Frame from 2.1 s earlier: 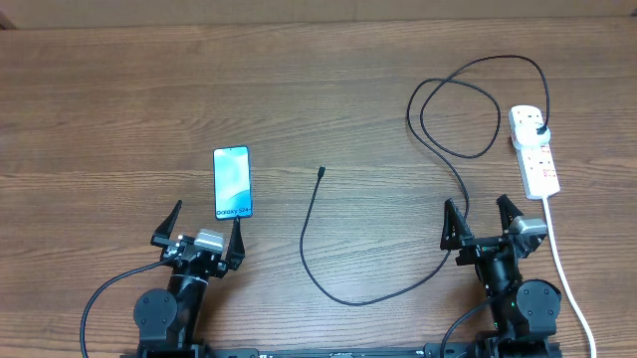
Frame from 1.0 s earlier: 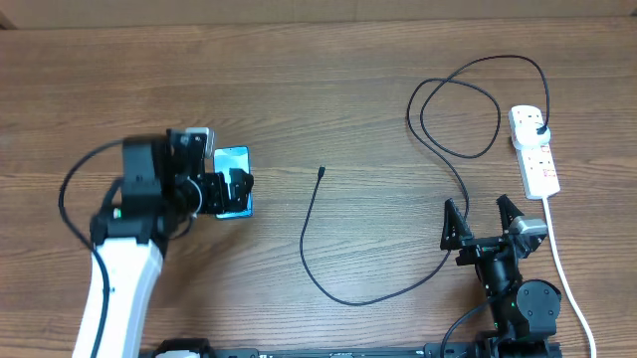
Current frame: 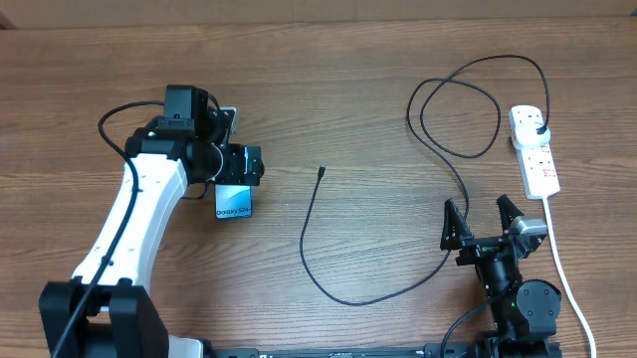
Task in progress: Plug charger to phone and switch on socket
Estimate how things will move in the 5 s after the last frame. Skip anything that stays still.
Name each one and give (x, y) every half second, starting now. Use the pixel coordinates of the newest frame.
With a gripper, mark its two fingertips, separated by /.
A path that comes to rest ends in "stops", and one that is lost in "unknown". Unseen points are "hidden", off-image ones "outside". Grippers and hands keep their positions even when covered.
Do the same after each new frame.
blue-screen Galaxy phone: (233, 182) (233, 182) (233, 182) (233, 182) (233, 182) (233, 186) (240, 177) (252, 160) (264, 144) (269, 138) (269, 135)
robot's left gripper: (216, 170)/(261, 170) (218, 178)/(262, 175) (209, 184)/(253, 177) (209, 183)/(253, 178) (214, 188)/(255, 186) (218, 187)/(251, 185) (218, 175)/(251, 171) (236, 142)/(268, 129) (257, 149)/(282, 123) (264, 151)/(288, 124) (265, 148)/(287, 119)
robot's right gripper: (451, 201)/(499, 197) (451, 201)/(499, 197) (451, 201)/(499, 197) (451, 201)/(499, 197) (451, 201)/(499, 197) (451, 201)/(499, 197) (451, 201)/(499, 197) (451, 201)/(499, 197) (451, 201)/(499, 197) (451, 201)/(499, 197) (441, 203)/(478, 206)

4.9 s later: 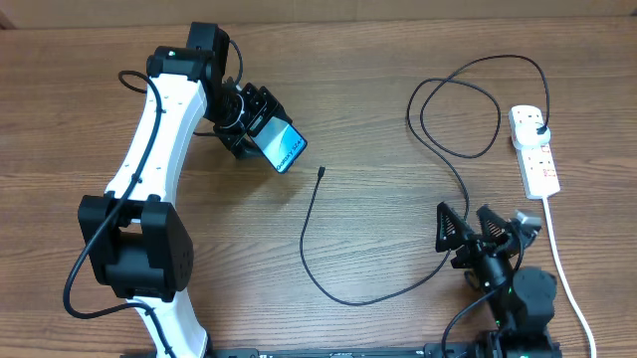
blue-screen Galaxy phone: (271, 136) (255, 128) (226, 123) (219, 123) (215, 123) (212, 124) (211, 125) (210, 126) (210, 126) (217, 125) (223, 136)
robot's left gripper: (265, 149)/(287, 121) (254, 140)/(271, 108) (227, 139)/(239, 105) (224, 141)/(234, 106) (223, 141)/(233, 106) (216, 141)/(226, 105) (215, 142)/(225, 107) (215, 144)/(225, 109) (215, 145)/(225, 110) (227, 142)/(235, 106) (232, 154)/(240, 118)
robot's right gripper: (442, 205)/(480, 208) (428, 180)/(462, 189) (403, 169)/(432, 172) (371, 164)/(399, 176) (332, 143)/(366, 159) (326, 161)/(344, 171) (318, 172)/(333, 179) (312, 174)/(325, 181) (311, 175)/(324, 183) (329, 168)/(346, 179) (327, 133)/(347, 141)

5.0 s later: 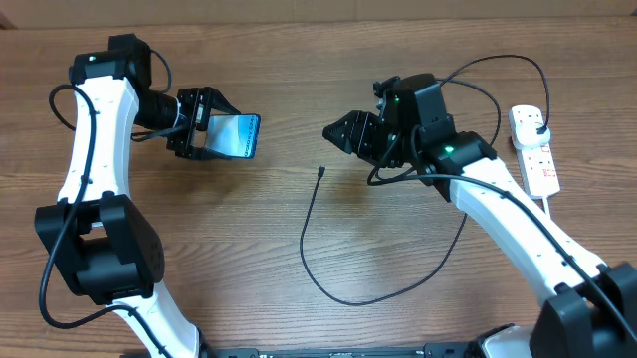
blue-screen Galaxy phone: (222, 135) (236, 144) (249, 150) (262, 153) (270, 156) (270, 155) (294, 150) (309, 121) (321, 87) (333, 52) (332, 52)
robot's left gripper: (231, 154)/(239, 117) (248, 161)/(258, 125) (250, 168)/(262, 135) (264, 170)/(278, 137) (271, 172)/(286, 139) (271, 172)/(286, 139) (271, 175)/(289, 134) (309, 118)/(333, 83) (318, 67)/(329, 34) (316, 53)/(321, 29) (325, 50)/(328, 37)
robot's right gripper: (327, 133)/(346, 141) (319, 137)/(339, 145) (300, 146)/(321, 154) (294, 154)/(310, 162) (290, 159)/(298, 163) (291, 159)/(293, 160) (302, 154)/(302, 154) (349, 109)/(349, 109) (364, 64)/(364, 64) (342, 66)/(342, 66) (342, 66)/(342, 66)

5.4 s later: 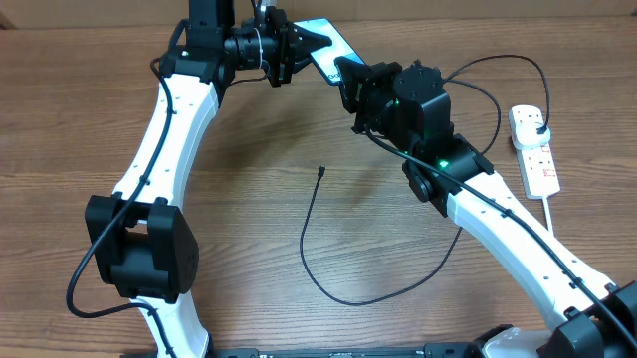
blue-screen Galaxy phone: (330, 52) (325, 62) (283, 92) (242, 103) (233, 103) (233, 104) (233, 105) (235, 104) (242, 94) (247, 85) (249, 84)
black charger cable plug: (321, 172) (321, 172) (321, 172) (321, 172) (321, 172) (321, 172) (319, 172) (315, 170) (308, 163) (296, 158) (273, 160)
robot's left gripper: (328, 44)/(328, 43) (325, 51)/(326, 50) (283, 96)/(283, 96) (237, 94)/(237, 94) (233, 95)/(234, 95) (233, 95)/(234, 95) (234, 96)/(234, 96) (234, 99)/(234, 99) (247, 86)/(247, 86) (249, 72)/(249, 72) (251, 72)/(251, 72)
robot's right gripper: (340, 67)/(340, 67) (340, 65)/(341, 93) (357, 131)/(379, 150) (334, 156)/(351, 166) (316, 173)/(332, 181) (310, 180)/(325, 188) (309, 179)/(317, 184) (317, 182)/(317, 182) (315, 159)/(315, 159) (294, 180)/(294, 180) (276, 180)/(276, 180)

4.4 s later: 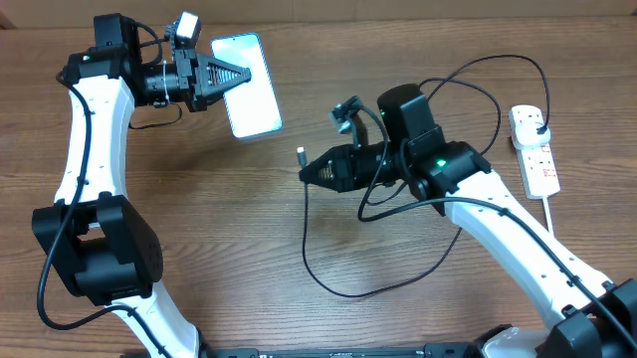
blue-screen Galaxy phone: (247, 86) (246, 84) (261, 88) (270, 89) (270, 87) (270, 87) (273, 87) (275, 88) (277, 88) (279, 90) (281, 99)
black charger cable plug: (302, 157) (273, 161) (274, 154) (277, 148) (280, 145) (280, 145) (282, 145) (283, 146) (285, 146) (287, 147) (289, 154)
robot's left gripper: (249, 73)/(249, 73) (249, 72)/(249, 71) (273, 78)/(273, 78) (273, 76)/(273, 76) (273, 75)/(273, 75) (273, 75)/(273, 75) (276, 76)/(275, 75) (275, 75)/(275, 75) (282, 77)/(282, 77) (283, 78)/(283, 78) (290, 85)/(290, 85)
robot's right gripper: (302, 177)/(302, 177) (276, 181)/(276, 181) (277, 173)/(277, 173) (279, 168)/(279, 168) (282, 165)/(282, 165) (282, 165)/(282, 165) (284, 163)/(284, 163) (286, 161)/(286, 161) (286, 160)/(286, 160) (287, 159)/(287, 159) (292, 154)/(303, 154)

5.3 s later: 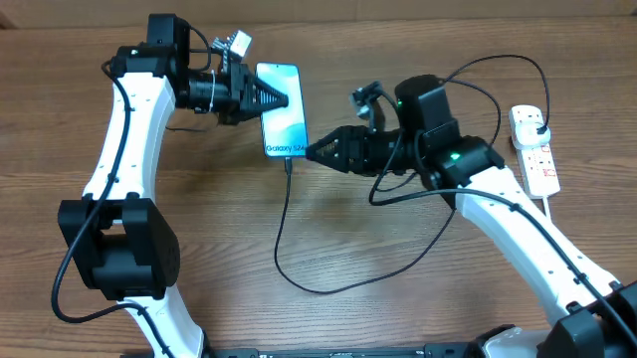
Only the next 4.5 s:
blue-screen Galaxy phone: (282, 110) (271, 138) (271, 164) (274, 172) (279, 175) (282, 178) (285, 181) stops
black charger cable plug: (289, 165) (273, 190) (272, 211) (276, 217) (281, 220) (284, 222) (286, 224) stops
robot's left gripper: (286, 100)/(286, 100) (275, 133)/(275, 133) (275, 159)/(275, 159) (277, 164)/(278, 164) (283, 170)/(283, 170) (281, 171)/(283, 170) (277, 175)/(281, 172) (266, 180)/(274, 176) (249, 174)/(256, 172) (219, 93)/(245, 88)
robot's right gripper: (309, 154)/(325, 156) (333, 164)/(356, 170) (339, 164)/(365, 171) (340, 165)/(365, 171) (340, 165)/(365, 171) (340, 166)/(366, 173) (341, 167)/(366, 174) (341, 168)/(366, 174) (347, 170)/(365, 174) (430, 148)/(430, 148)

